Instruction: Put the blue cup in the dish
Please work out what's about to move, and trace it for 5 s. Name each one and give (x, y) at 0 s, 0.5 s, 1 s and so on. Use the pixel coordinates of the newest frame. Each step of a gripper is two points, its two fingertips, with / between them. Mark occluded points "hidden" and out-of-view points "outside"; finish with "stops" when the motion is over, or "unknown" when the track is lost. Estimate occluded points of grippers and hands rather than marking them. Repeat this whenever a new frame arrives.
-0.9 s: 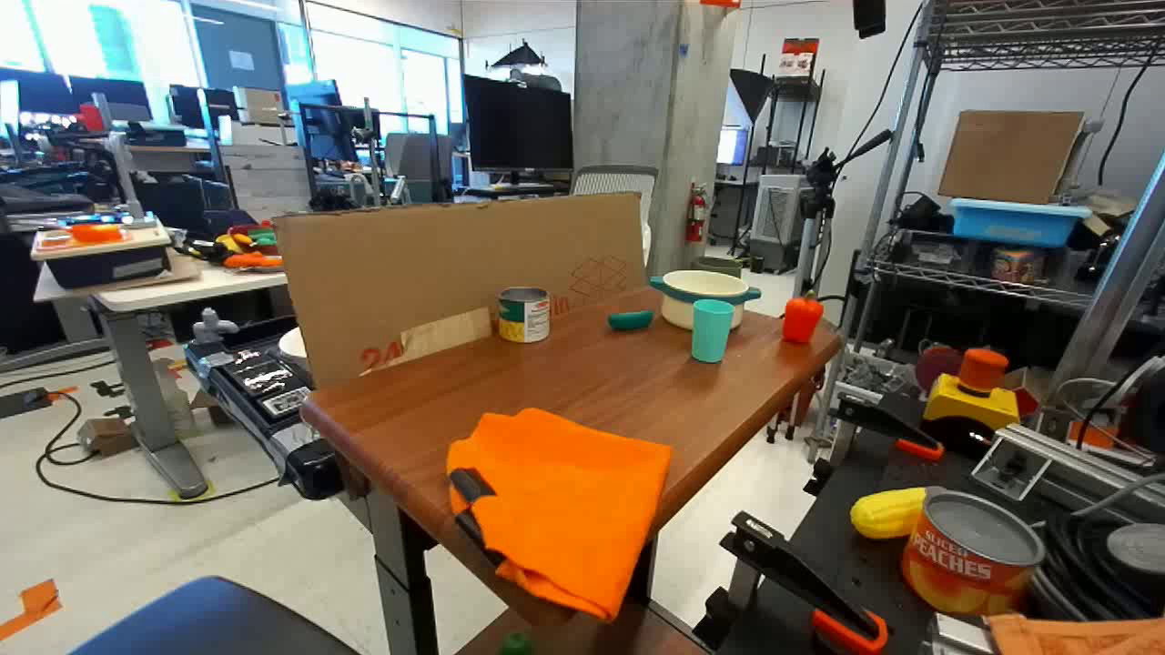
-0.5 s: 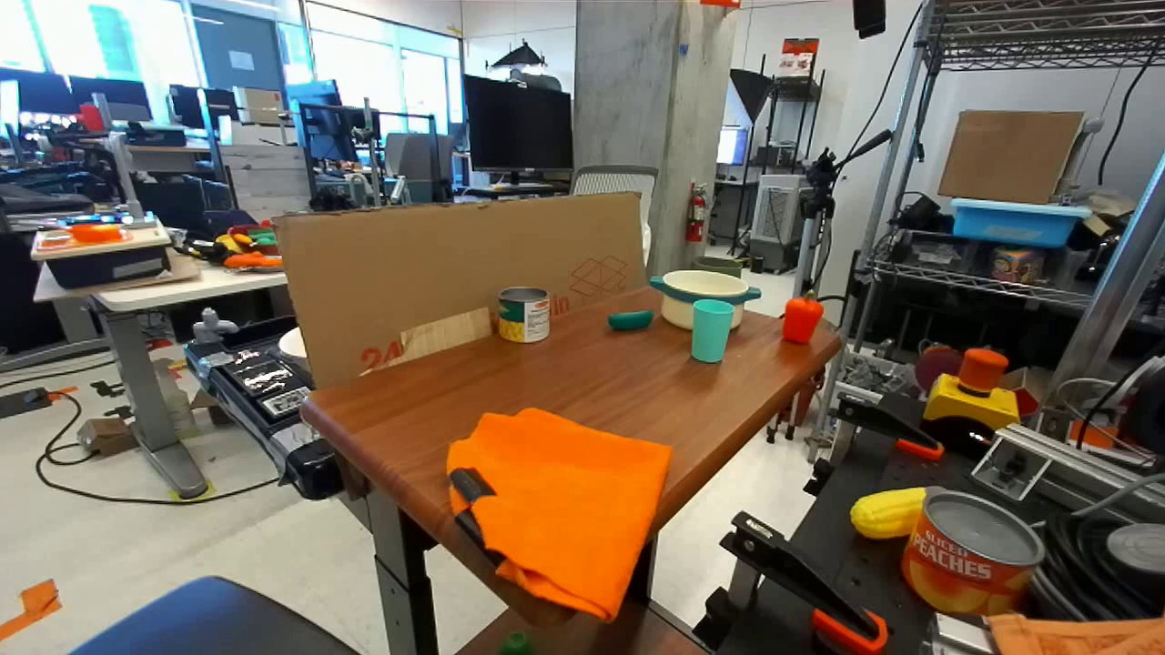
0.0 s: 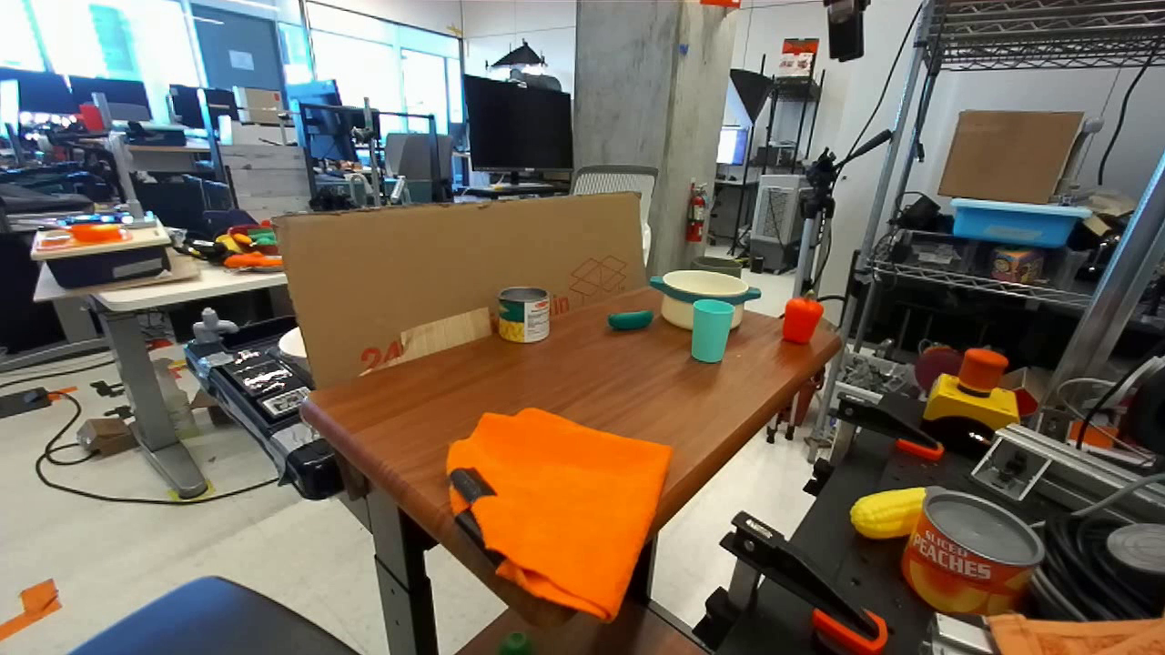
teal blue cup: (710, 331) (710, 331) (710, 331) (710, 331) (710, 331) (725, 330) (710, 276) (703, 221) (701, 229) (698, 263) (699, 289)
gripper: (852, 60)/(846, 58) (776, 149)/(762, 159) (741, 230)/(724, 246) (719, 273)/(695, 291) (712, 304)/(686, 325) (725, 323)/(713, 334) (716, 282)/(703, 291) (708, 207)/(692, 209) (710, 220)/(692, 223) (707, 267)/(689, 272) (706, 284)/(688, 290)

